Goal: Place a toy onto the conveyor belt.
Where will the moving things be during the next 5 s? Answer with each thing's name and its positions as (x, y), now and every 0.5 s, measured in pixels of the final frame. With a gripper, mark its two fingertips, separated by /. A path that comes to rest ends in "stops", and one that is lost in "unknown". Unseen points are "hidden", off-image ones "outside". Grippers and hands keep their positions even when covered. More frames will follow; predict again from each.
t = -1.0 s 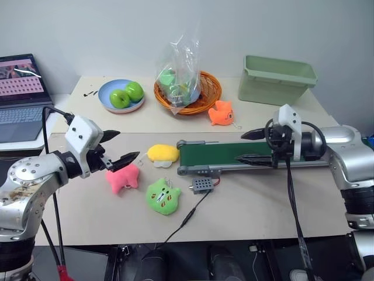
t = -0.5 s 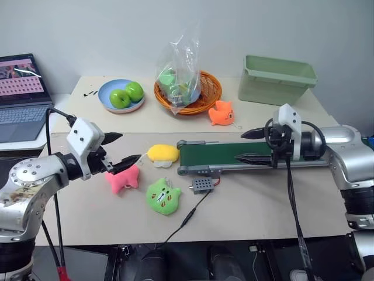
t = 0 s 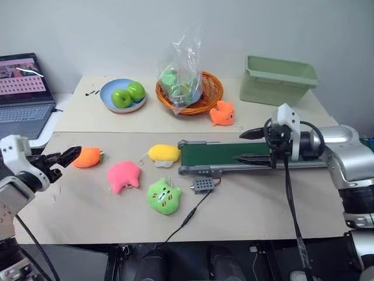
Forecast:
orange carrot plush toy: (87, 157) (87, 157) (87, 157) (87, 155) (81, 147) (109, 89) (179, 113) (206, 134) (214, 142) (221, 151) (244, 151)
left gripper: (63, 155)/(81, 147) (76, 179)/(83, 160) (75, 172)/(76, 153) (85, 163)/(87, 150) (81, 154)/(83, 146) (105, 94)/(113, 92) (176, 112)/(178, 118) (201, 127)/(197, 140) (201, 131)/(194, 150) (200, 135)/(192, 160) (181, 125)/(189, 150)
right gripper: (238, 136)/(233, 157) (238, 135)/(233, 156) (244, 131)/(237, 154) (251, 128)/(244, 152) (255, 124)/(247, 148) (253, 125)/(244, 148) (256, 129)/(246, 152) (261, 128)/(250, 151) (262, 127)/(252, 151) (264, 127)/(253, 150) (262, 128)/(248, 151)

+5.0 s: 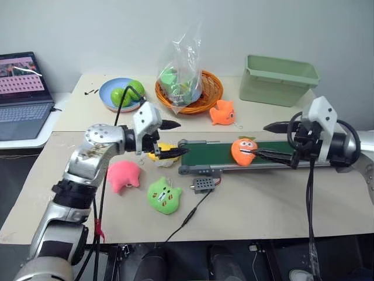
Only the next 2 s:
orange carrot plush toy: (244, 151) (278, 151) (308, 150) (334, 150) (349, 150)
left gripper: (181, 125)/(189, 150) (153, 128)/(167, 148) (147, 119)/(164, 139) stops
right gripper: (262, 128)/(248, 151) (254, 120)/(244, 144) (246, 120)/(238, 143) stops

